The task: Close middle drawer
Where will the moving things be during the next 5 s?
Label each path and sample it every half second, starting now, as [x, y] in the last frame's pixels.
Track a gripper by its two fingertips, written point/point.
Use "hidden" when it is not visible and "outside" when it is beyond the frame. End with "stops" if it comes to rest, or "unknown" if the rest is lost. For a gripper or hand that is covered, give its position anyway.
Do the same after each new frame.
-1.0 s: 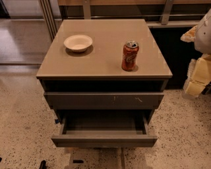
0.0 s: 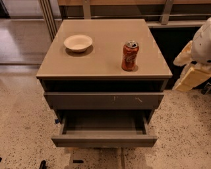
robot gripper: [174, 63]/[173, 89] [158, 99]/[158, 106] [149, 122]/[149, 125] [147, 129]/[148, 132] [140, 146]/[140, 149] [133, 156]/[133, 160] [130, 154]/[131, 158] [128, 153]/[128, 156] [124, 150]/[124, 152] [122, 147]/[122, 150] [123, 146]/[123, 149]

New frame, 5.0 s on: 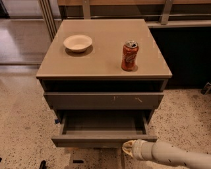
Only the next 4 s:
gray middle drawer: [104, 128] [104, 128] [104, 127] [104, 124] [104, 121] [104, 118] [104, 116] stops
robot gripper: [123, 146]/[123, 149] [124, 145]/[123, 148] [123, 142]/[123, 144] [122, 137]/[122, 140] [122, 132]/[121, 134] [121, 127]/[121, 130] [120, 124]/[120, 127] [122, 125]/[121, 128] [122, 132]/[122, 134]

